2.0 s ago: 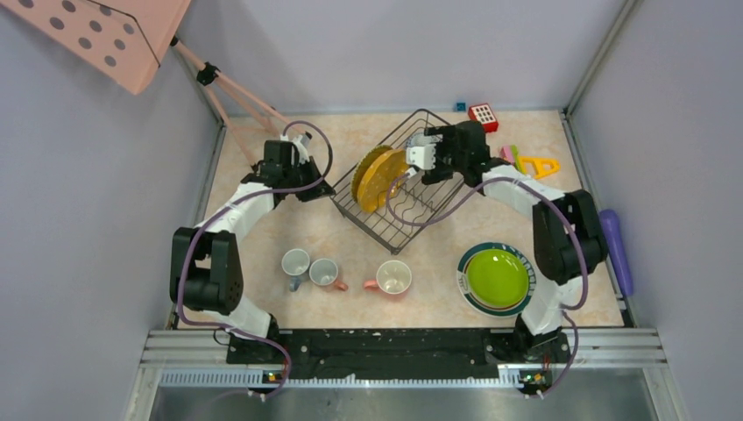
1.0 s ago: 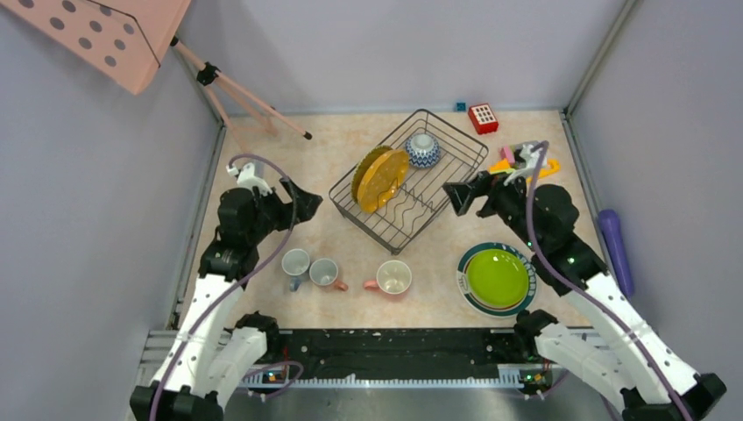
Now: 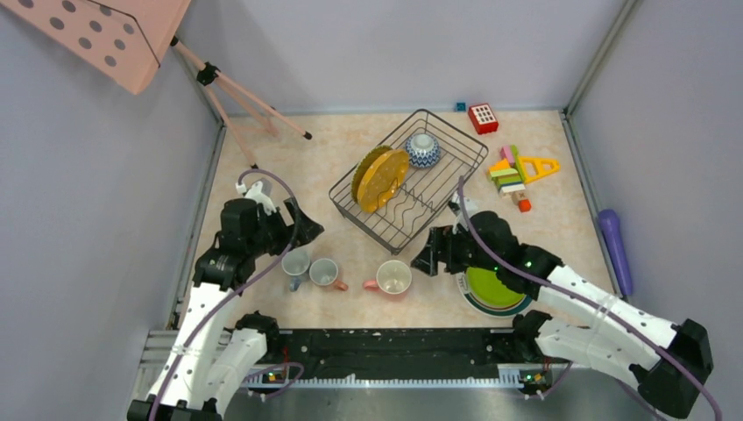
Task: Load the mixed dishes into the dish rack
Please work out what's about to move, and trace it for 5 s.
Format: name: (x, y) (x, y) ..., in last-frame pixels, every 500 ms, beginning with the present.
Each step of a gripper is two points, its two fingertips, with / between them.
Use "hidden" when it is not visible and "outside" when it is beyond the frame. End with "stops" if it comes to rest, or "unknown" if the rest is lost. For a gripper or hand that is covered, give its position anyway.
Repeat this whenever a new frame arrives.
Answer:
large pink mug: (392, 279) (392, 276) (390, 267) (387, 255) (380, 234) (375, 224) (370, 217) (358, 209) (345, 200) (374, 190) (411, 171)
robot's left gripper: (297, 237)/(321, 228) (299, 232)/(324, 224) (316, 236)/(337, 231) (339, 237)/(345, 221) (343, 231)/(342, 208) (352, 235)/(352, 213) (372, 236)/(372, 224) (368, 230)/(369, 227) (344, 224)/(347, 223) (363, 217)/(366, 218) (414, 181)/(417, 183)
robot's right gripper: (412, 263)/(434, 257) (404, 267)/(412, 265) (409, 271)/(410, 271) (403, 238)/(403, 238) (397, 213)/(397, 213) (391, 203)/(391, 202) (390, 200)/(390, 199) (391, 209)/(404, 188) (401, 221)/(417, 195) (430, 192)/(456, 182) (486, 171)/(516, 176)

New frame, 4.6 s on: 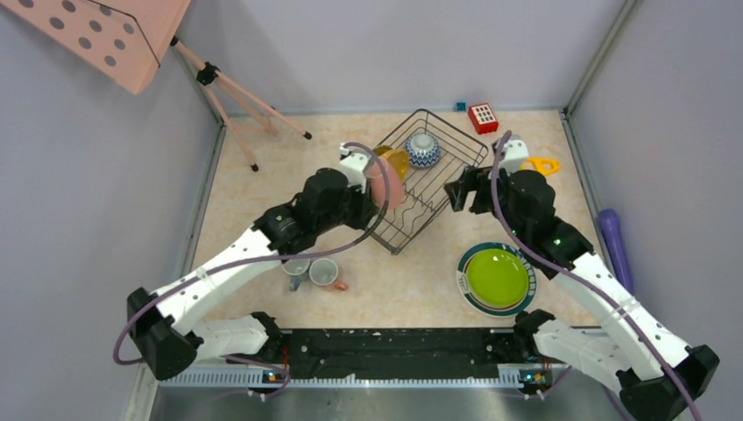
large pink mug: (384, 184) (418, 168) (451, 151) (450, 164) stops
lime green plate: (497, 278) (497, 278) (497, 278) (497, 278) (497, 278) (497, 278) (497, 278) (497, 278) (496, 278) (500, 276) (509, 267)
robot's left gripper: (373, 207)/(377, 208) (422, 176)/(425, 178) (438, 168)/(441, 170) (436, 178)/(438, 180) (442, 173)/(445, 175) (440, 163)/(455, 173) (431, 144)/(450, 153) (391, 210)/(411, 218) (381, 261)/(395, 270) (376, 262)/(390, 272) (386, 266)/(399, 275)
robot's right gripper: (447, 184)/(475, 180) (496, 169)/(525, 176) (513, 175)/(540, 184) (507, 177)/(533, 186) (505, 180)/(531, 189) (500, 185)/(527, 196) (479, 214)/(510, 229) (476, 248)/(507, 266) (477, 254)/(491, 263) (475, 254)/(483, 259) (491, 246)/(491, 246)

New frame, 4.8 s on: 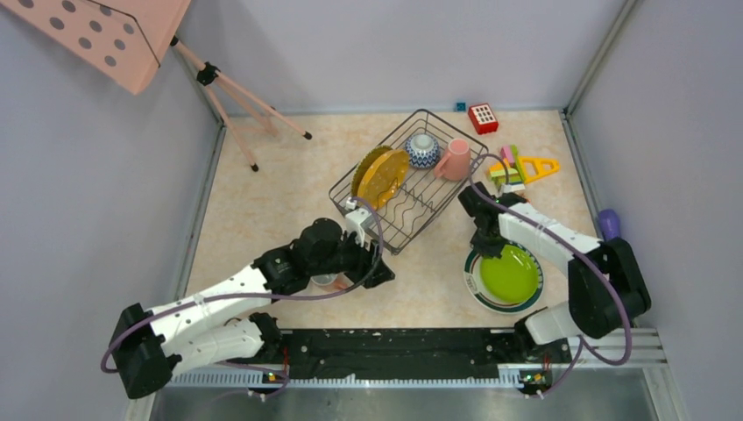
lime green plate: (510, 273) (509, 253) (509, 233) (504, 215) (499, 216) (498, 216) (498, 216) (498, 216) (498, 216) (498, 216) hidden
white plate with teal rim: (504, 277) (506, 276) (509, 276) (511, 276) (511, 276) (511, 276) (512, 277) (505, 276) (461, 244) (442, 201) (401, 179)
robot's left gripper: (381, 266)/(394, 275) (411, 273)/(424, 282) (444, 262)/(460, 269) (451, 264)/(468, 270) (419, 251)/(439, 259) (376, 253)/(397, 261) (365, 253)/(387, 261) (358, 252)/(379, 259) (363, 253)/(384, 262) (349, 227)/(376, 239) (317, 214)/(346, 219)
robot's right gripper: (486, 255)/(487, 255) (515, 219)/(516, 220) (500, 204)/(501, 205) (477, 197)/(499, 211) (460, 222)/(487, 228) (462, 269)/(487, 269) (474, 275)/(486, 274) (473, 269)/(474, 269) (457, 214)/(458, 214) (444, 175)/(445, 175) (403, 156)/(403, 157)

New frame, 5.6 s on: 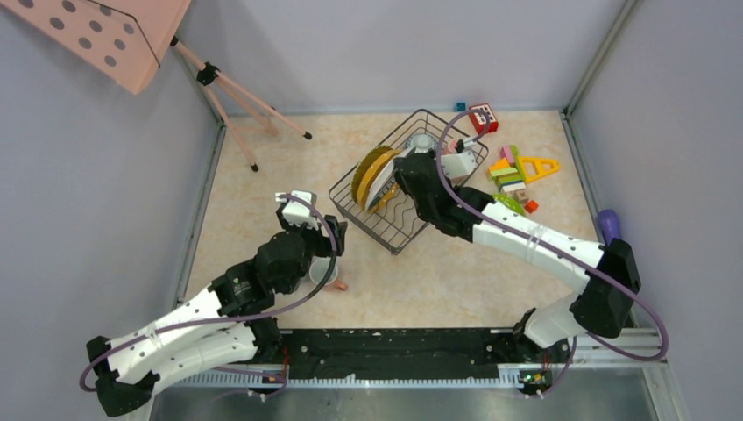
lime green plate: (498, 216) (498, 216) (498, 216) (498, 216) (498, 216) (498, 216) (498, 216) (498, 216) (501, 213) (513, 197) (492, 195)
robot's left gripper: (316, 217)/(345, 222) (317, 219)/(346, 224) (325, 223)/(352, 229) (323, 222)/(350, 226) (326, 223)/(353, 229) (332, 224)/(359, 231) (343, 228)/(368, 236) (345, 228)/(369, 235) (345, 228)/(369, 235) (363, 229)/(386, 236) (379, 201)/(398, 206)
robot's right gripper: (398, 159)/(398, 160) (404, 165)/(404, 166) (386, 153)/(404, 178) (375, 139)/(393, 163) (387, 139)/(407, 163) (461, 166)/(482, 189) (498, 224)/(511, 241) (500, 231)/(507, 245) (509, 239)/(509, 239) (527, 219)/(527, 219) (499, 199)/(499, 199)

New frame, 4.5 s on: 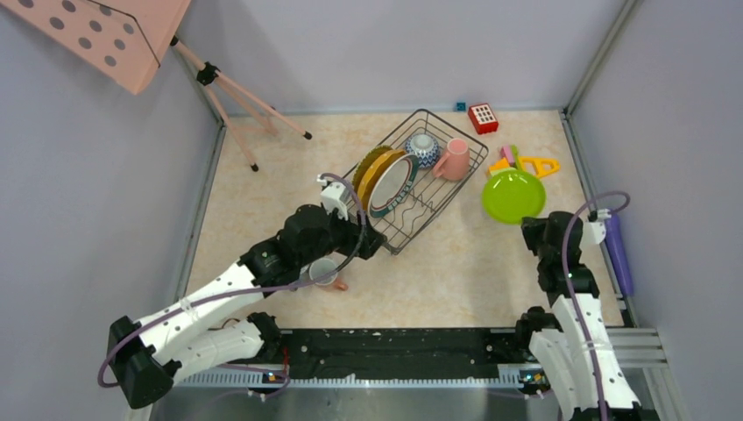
lime green plate: (513, 197) (492, 195) (470, 194) (451, 194) (447, 198) (446, 199) (430, 192) (415, 180) (406, 182) (405, 186) (402, 195)
robot's left gripper: (363, 229)/(385, 237) (379, 201)/(398, 206) (401, 196)/(414, 198) (399, 187)/(411, 188) (413, 195)/(421, 196) (420, 193)/(420, 193) (402, 186)/(402, 186) (394, 172)/(394, 172) (393, 173)/(393, 173) (396, 181)/(396, 181) (384, 189)/(400, 201)
robot's right gripper: (527, 219)/(527, 220) (500, 199)/(500, 199) (477, 203)/(477, 203) (481, 200)/(481, 200) (476, 203)/(476, 203) (474, 203)/(474, 203) (480, 194)/(499, 203) (490, 189)/(510, 200) stops

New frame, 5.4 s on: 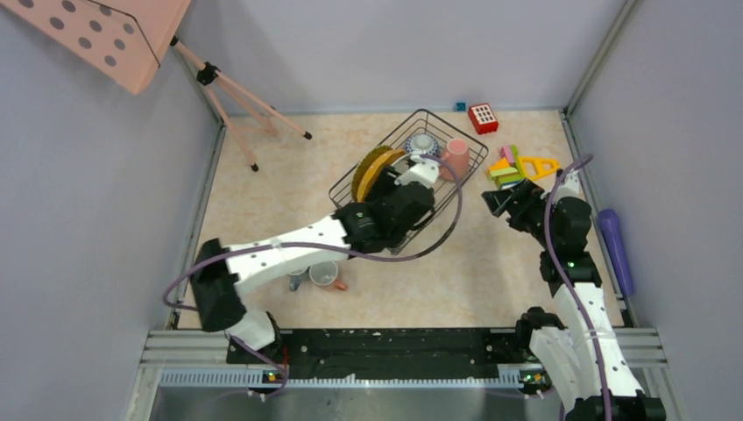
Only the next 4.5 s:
small salmon pink cup: (326, 274) (326, 274) (326, 274) (327, 273) (335, 263) (365, 231) (382, 218) (391, 210) (395, 209) (405, 202)
robot's left gripper: (381, 185)/(404, 197) (330, 231)/(348, 232) (323, 262)/(335, 262) (332, 272)/(343, 273) (345, 264)/(346, 264) (364, 234)/(365, 234) (384, 221)/(384, 221) (388, 215)/(389, 215) (387, 209)/(389, 210) (378, 206)/(391, 212)
robot's right gripper: (485, 193)/(505, 203) (480, 198)/(499, 208) (479, 199)/(498, 209) (479, 198)/(498, 209) (448, 208)/(465, 213) (417, 210)/(426, 222) (398, 205)/(402, 227) (396, 200)/(396, 216) (398, 196)/(398, 211) (409, 191)/(414, 206)

